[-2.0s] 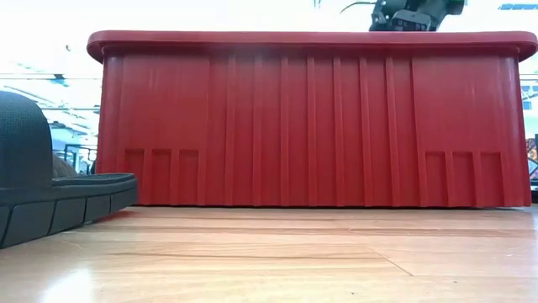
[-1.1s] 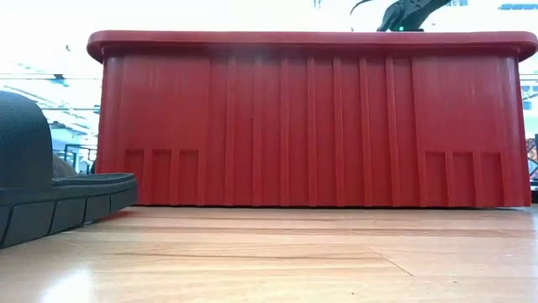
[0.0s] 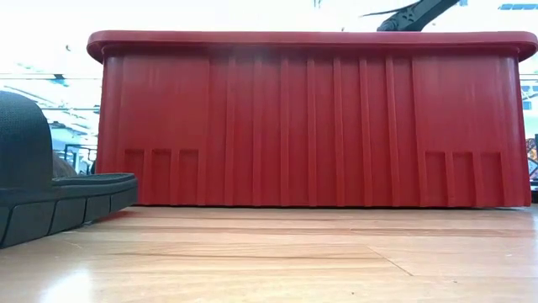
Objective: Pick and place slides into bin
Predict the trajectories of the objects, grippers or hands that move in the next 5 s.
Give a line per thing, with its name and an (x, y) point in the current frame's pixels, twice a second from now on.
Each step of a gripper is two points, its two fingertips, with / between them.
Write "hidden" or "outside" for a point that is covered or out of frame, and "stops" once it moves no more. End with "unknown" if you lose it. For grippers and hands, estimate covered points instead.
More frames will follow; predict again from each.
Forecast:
robot's right gripper: (395, 122)/(392, 134) (404, 127)/(404, 128) (404, 118)/(404, 118) (405, 117)/(402, 122) (379, 101)/(377, 105) (362, 110)/(362, 110) (371, 139)/(371, 139) (363, 143)/(363, 143) (361, 126)/(361, 126) (362, 98)/(361, 100) (375, 94)/(371, 103)

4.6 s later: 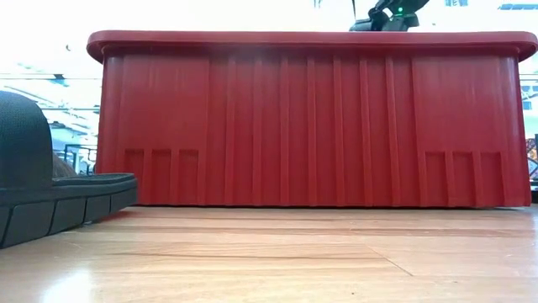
robot's right gripper: (362, 97)/(360, 100) (379, 89)/(376, 101) (383, 105)/(382, 118) (388, 116)/(386, 124) (395, 114)/(395, 115) (394, 106)/(394, 106) (397, 109)/(395, 111) (398, 110)/(396, 113) (402, 110)/(397, 116) (399, 104)/(393, 110) (367, 109)/(367, 109)

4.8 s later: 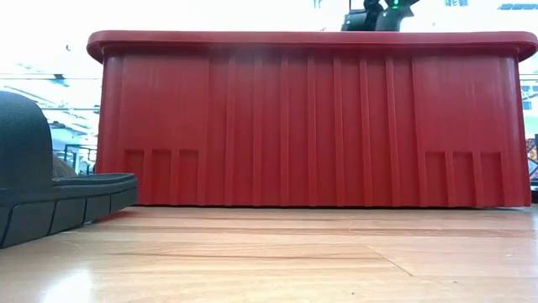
robot's right gripper: (363, 99)/(362, 99) (372, 126)/(372, 126) (374, 138)/(374, 138) (358, 88)/(358, 88) outside outside outside outside outside outside outside

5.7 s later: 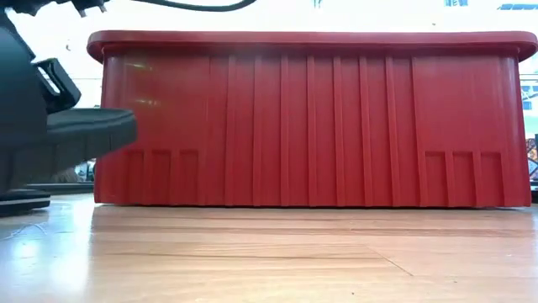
black slide sandal: (42, 118) hidden hidden (231, 4) (268, 23) (318, 47) hidden (313, 46) (321, 35) (324, 27) (316, 27)
robot's left gripper: outside outside outside outside outside (304, 34)/(304, 34) (310, 65)/(310, 65) (293, 19)/(292, 19) outside outside outside
robot's right gripper: outside outside outside outside outside outside outside outside outside (342, 0)/(346, 3) (325, 8)/(329, 7)

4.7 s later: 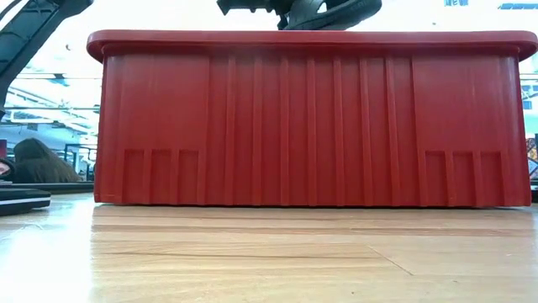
black slide sandal: (323, 27) (311, 27) (340, 25) (353, 34) hidden hidden hidden hidden hidden hidden hidden
robot's right gripper: (333, 2)/(338, 2) (324, 11)/(325, 11) (348, 14)/(348, 14) (356, 31)/(356, 31) (349, 90)/(349, 90) (366, 108)/(366, 108) (357, 118)/(359, 118) (351, 120)/(363, 122) (342, 101)/(355, 105) (347, 51)/(347, 60) (325, 62)/(321, 78)

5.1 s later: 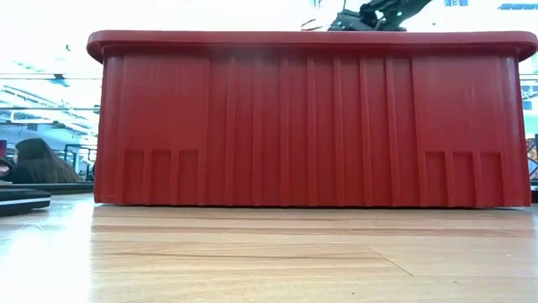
robot's right gripper: (321, 77)/(319, 91) (322, 105)/(321, 119) (317, 82)/(317, 95) (328, 107)/(329, 118) (330, 123)/(330, 134) (330, 118)/(330, 118) (350, 95)/(350, 95) (348, 117)/(348, 118) (348, 125)/(346, 128) (344, 117)/(341, 120) (337, 74)/(336, 78)

